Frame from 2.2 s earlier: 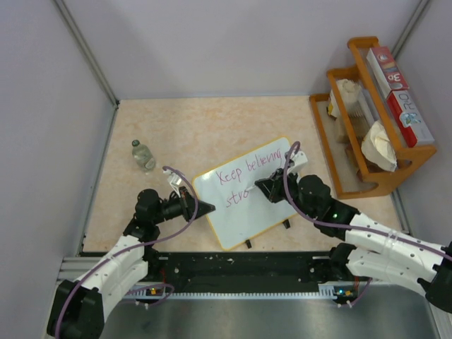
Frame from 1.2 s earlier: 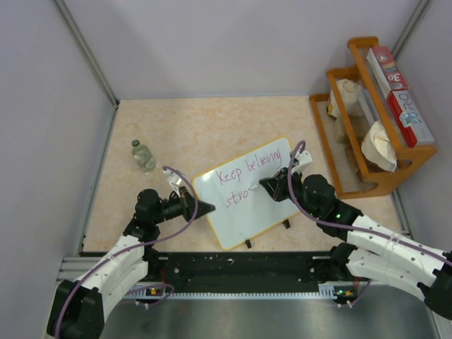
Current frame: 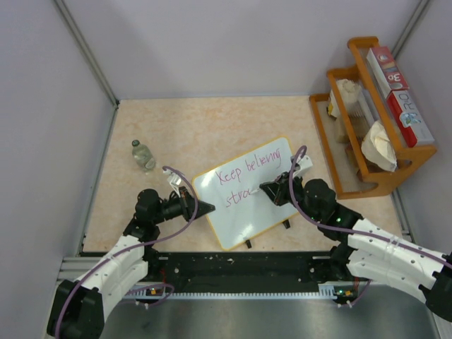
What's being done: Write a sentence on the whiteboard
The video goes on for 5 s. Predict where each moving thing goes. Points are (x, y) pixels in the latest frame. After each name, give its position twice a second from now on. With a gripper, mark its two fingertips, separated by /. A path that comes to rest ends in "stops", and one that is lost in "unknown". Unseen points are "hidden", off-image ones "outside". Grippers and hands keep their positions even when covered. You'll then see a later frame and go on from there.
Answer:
white marker with magenta cap: (270, 184) (270, 185) (270, 183) (271, 181) (272, 180) (273, 181) (275, 183) (276, 182) stops
robot's right gripper: (262, 184)/(263, 184) (262, 186)/(263, 185) (261, 184)/(262, 184) (262, 182)/(264, 181) (263, 179)/(265, 179) (265, 180)/(266, 179) (266, 183)/(267, 183) (267, 182)/(268, 182) (269, 175)/(270, 175) stops

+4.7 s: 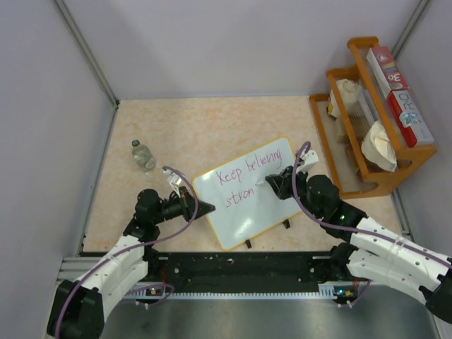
white marker with magenta cap: (276, 177) (275, 181) (276, 182) (277, 179) (277, 178) (278, 183) (278, 188) (277, 191) (279, 192) (283, 194) (285, 202)
robot's right gripper: (268, 176)/(269, 176) (266, 180)/(268, 180) (268, 182)/(270, 182) (269, 177)/(271, 177) (269, 176)/(270, 176) (270, 183)/(271, 182) (270, 189)/(271, 188) (267, 192)/(268, 192) (272, 190)/(273, 190) (275, 190)/(276, 189) (276, 192)/(277, 192)

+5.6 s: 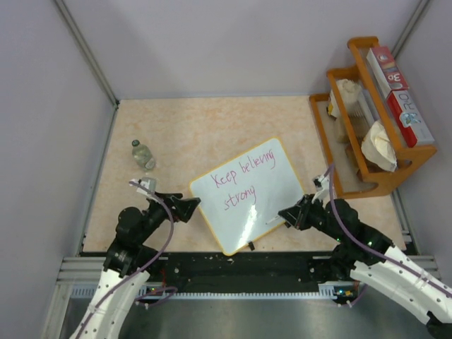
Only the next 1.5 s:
white marker with magenta cap: (288, 213) (288, 233) (292, 246) (294, 254)
robot's left gripper: (182, 194)/(198, 198) (171, 176)/(189, 180) (174, 177)/(193, 181) (177, 180)/(196, 183)
robot's right gripper: (280, 212)/(281, 211) (280, 234)/(281, 235) (278, 222)/(294, 228) (287, 203)/(308, 205)

